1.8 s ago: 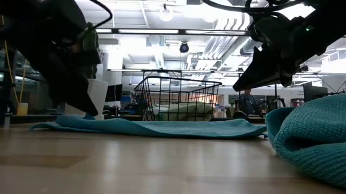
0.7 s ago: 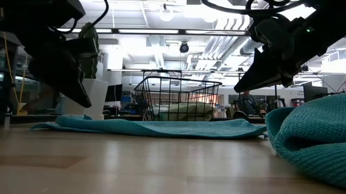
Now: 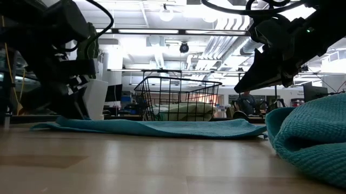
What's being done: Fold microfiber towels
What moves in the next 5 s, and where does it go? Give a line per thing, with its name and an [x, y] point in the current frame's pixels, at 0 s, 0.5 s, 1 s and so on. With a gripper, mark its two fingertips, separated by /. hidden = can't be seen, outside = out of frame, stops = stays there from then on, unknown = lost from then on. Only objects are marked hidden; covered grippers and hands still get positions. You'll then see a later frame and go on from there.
teal microfiber towel: [151, 128] [151, 128] [148, 127] [146, 127] stops
robot's left gripper: [87, 111]/[83, 115] [85, 112]/[85, 112] [76, 85]/[76, 85] [57, 83]/[56, 83] [37, 90]/[30, 89] [78, 77]/[79, 79] [85, 101]/[87, 103] [71, 112]/[73, 115] [70, 113]/[71, 117] [61, 119]/[62, 121] [55, 121]/[55, 123]
robot's right gripper: [235, 90]/[235, 90] [235, 90]/[235, 90] [236, 90]/[236, 90] [236, 90]/[236, 90] [236, 90]/[236, 90] [235, 90]/[235, 90] [236, 90]/[236, 90] [236, 91]/[236, 91] [229, 122]/[229, 122] [241, 132]/[241, 132] [254, 137]/[254, 137]

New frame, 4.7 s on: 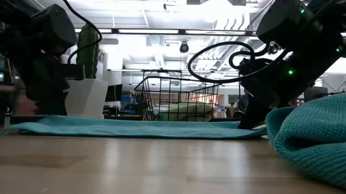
robot's left gripper: [57, 121]/[58, 122] [60, 117]/[60, 119] [68, 110]/[68, 114] [70, 109]/[69, 113] [70, 109]/[69, 113] [70, 109]/[69, 112] [73, 107]/[72, 111] [77, 108]/[76, 110] [77, 105]/[72, 103] [74, 113]/[72, 110] [69, 119]/[67, 117]
robot's right gripper: [244, 135]/[244, 135] [263, 131]/[263, 131] [255, 117]/[255, 117] [243, 106]/[243, 106] [231, 117]/[233, 116] [239, 126]/[239, 125] [243, 133]/[243, 132] stops

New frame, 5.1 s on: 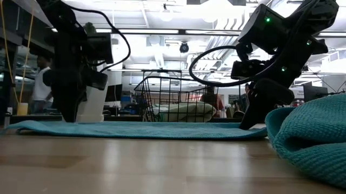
teal microfiber towel: [146, 130] [151, 124] [157, 119] [160, 116] [160, 118] [158, 123] [158, 124] [153, 127] [150, 129] stops
robot's left gripper: [70, 117]/[69, 116] [67, 113]/[67, 113] [70, 94]/[70, 94] [61, 85]/[61, 85] [43, 93]/[43, 93] [35, 95]/[35, 95] [20, 108]/[17, 108] [6, 107]/outside [62, 62]/[48, 55] [77, 100]/[70, 98] [72, 116]/[69, 116]
robot's right gripper: [244, 133]/[244, 133] [250, 124]/[250, 124] [252, 103]/[252, 103] [263, 97]/[263, 97] [273, 107]/[273, 107] [274, 112]/[274, 112] [277, 113]/[276, 114] [286, 102]/[275, 108] [254, 84]/[249, 89] [256, 94]/[251, 100] [251, 130]/[249, 129]

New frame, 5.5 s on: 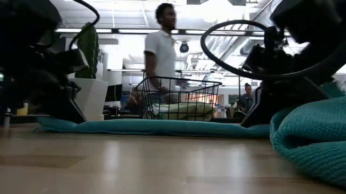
teal microfiber towel: [159, 128] [159, 127] [159, 127] [159, 127] [159, 127] [159, 127] [159, 127] [162, 121] [166, 110] [169, 109] [173, 116]
robot's left gripper: [85, 115]/[85, 115] [84, 117]/[84, 117] [86, 114]/[86, 114] [86, 114]/[86, 114] [86, 114]/[86, 114] [86, 114]/[86, 114] [86, 114]/[86, 114] [100, 93]/[100, 93] [116, 52]/[116, 52] [89, 78]/[89, 78] [95, 87]/[95, 87]
robot's right gripper: [242, 135]/[241, 135] [243, 137]/[243, 137] [249, 121]/[249, 121] [267, 103]/[267, 103] [258, 102]/[273, 112] [248, 125]/[269, 137] [251, 130]/[264, 137] [264, 135]/[264, 135] [286, 116]/[286, 116] [267, 92]/[267, 92] [266, 90]/[266, 90]

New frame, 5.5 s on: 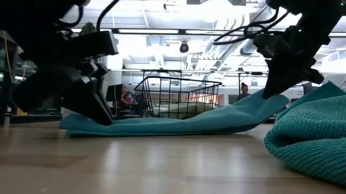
teal microfiber towel: [176, 122] [176, 123] [176, 123] [173, 122] [170, 122] [166, 120] [159, 119] [144, 116] [132, 114] [130, 113] [129, 113]
robot's left gripper: [112, 109]/[111, 110] [124, 99]/[119, 103] [95, 71]/[93, 72] [72, 104]/[68, 105] [53, 120]/[53, 120] [56, 125]/[56, 125] [58, 123]/[58, 123] [62, 122]/[62, 122] [64, 121]/[64, 121] stops
robot's right gripper: [266, 98]/[266, 98] [267, 100]/[267, 100] [264, 98]/[264, 98] [241, 81]/[241, 81] [238, 78]/[238, 78] [228, 72]/[228, 72] [202, 63]/[202, 63] [174, 67]/[174, 67] [109, 78]/[109, 78] [102, 72]/[102, 72] [101, 70]/[101, 70]

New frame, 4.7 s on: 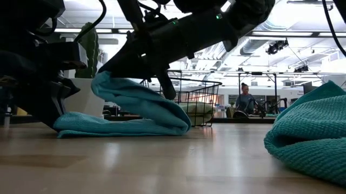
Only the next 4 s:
teal microfiber towel: [129, 113] [127, 115] [123, 122] [123, 122] [123, 122] [123, 122] [119, 123] [114, 124] [109, 124]
robot's left gripper: [66, 121]/[66, 121] [66, 120]/[66, 120] [67, 120]/[67, 120] [65, 121]/[65, 121] [64, 120]/[64, 120] [52, 90]/[52, 90] [109, 81]/[109, 81] [85, 124]/[85, 124] [79, 122]/[79, 122]
robot's right gripper: [102, 72]/[102, 72] [98, 65]/[102, 71] [85, 38]/[97, 60] [153, 80]/[164, 87] [215, 79]/[221, 91] [206, 60]/[211, 73] [207, 63]/[212, 75] [207, 63]/[212, 76] [197, 61]/[202, 76]

